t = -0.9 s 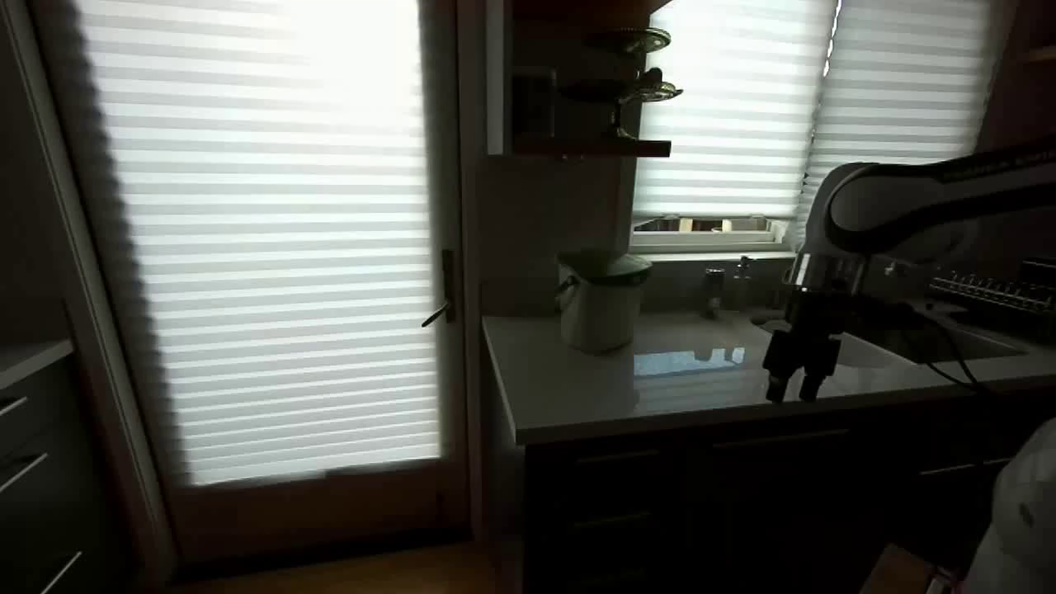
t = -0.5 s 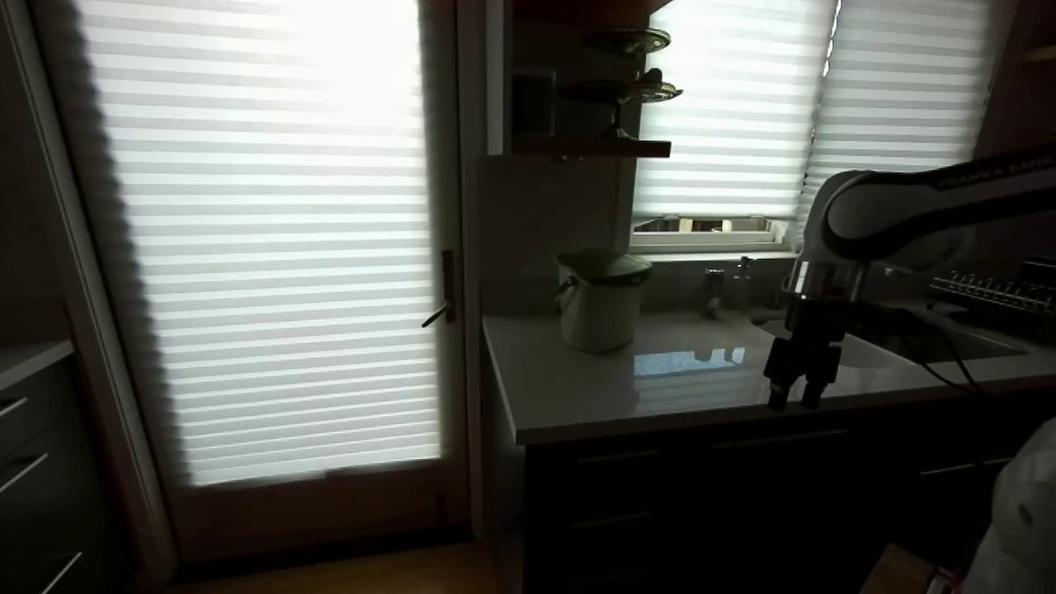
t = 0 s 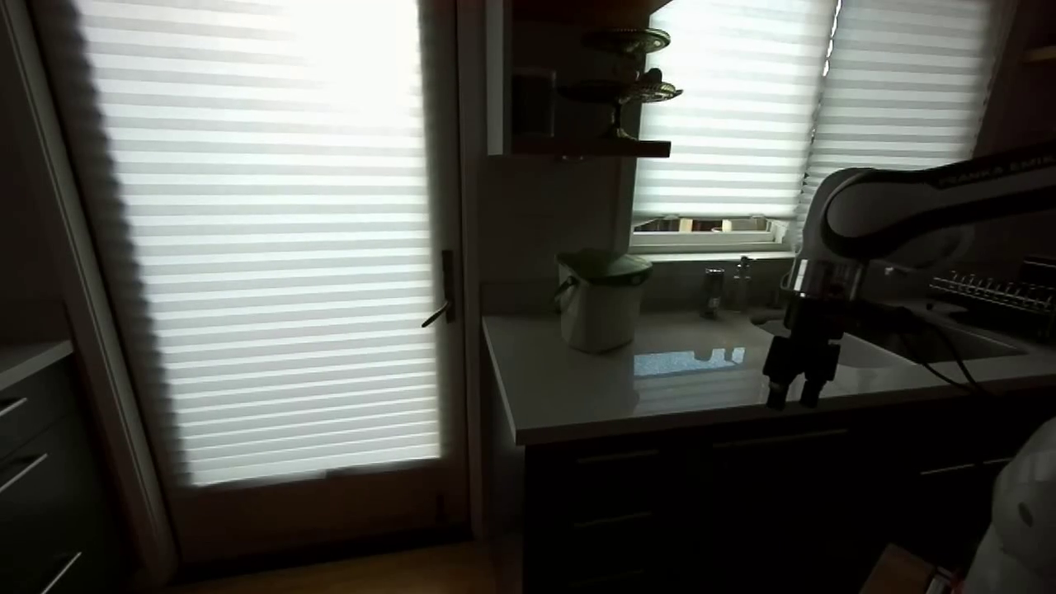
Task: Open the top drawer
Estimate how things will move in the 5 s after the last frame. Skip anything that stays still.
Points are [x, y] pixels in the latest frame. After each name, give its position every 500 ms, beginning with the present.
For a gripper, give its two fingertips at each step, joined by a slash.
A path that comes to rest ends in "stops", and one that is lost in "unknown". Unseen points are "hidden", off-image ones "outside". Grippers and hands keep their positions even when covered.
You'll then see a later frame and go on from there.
gripper: [805, 406]/[775, 409] [760, 393]/[734, 415] [715, 420]/[696, 462] [704, 445]/[691, 496] [702, 442]/[689, 493] [676, 459]/[673, 515] [643, 473]/[641, 528] [632, 497]/[631, 551] [628, 498]/[628, 552] [616, 515]/[619, 568] [604, 517]/[608, 567]

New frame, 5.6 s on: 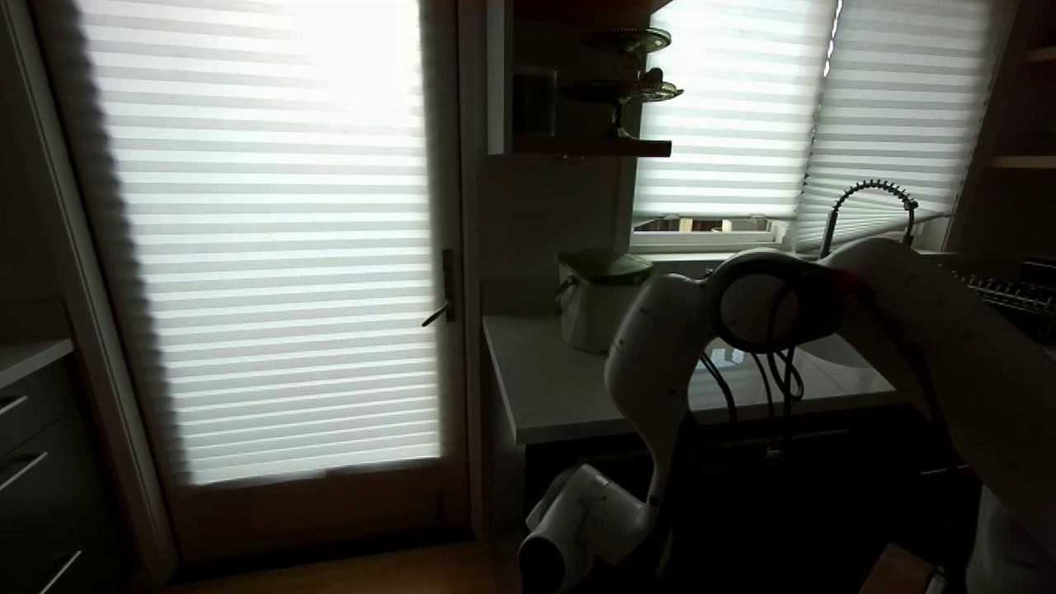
dark drawer with metal handle: [606, 518] [606, 518] [606, 518] [606, 518] [606, 518] [610, 527] [624, 554] [628, 561] [632, 568] stops
gripper: [593, 509]/[597, 556] [590, 512]/[595, 559] [590, 516]/[596, 562] [590, 519]/[601, 565] [593, 529]/[609, 575] [600, 546]/outside outside outside outside outside outside

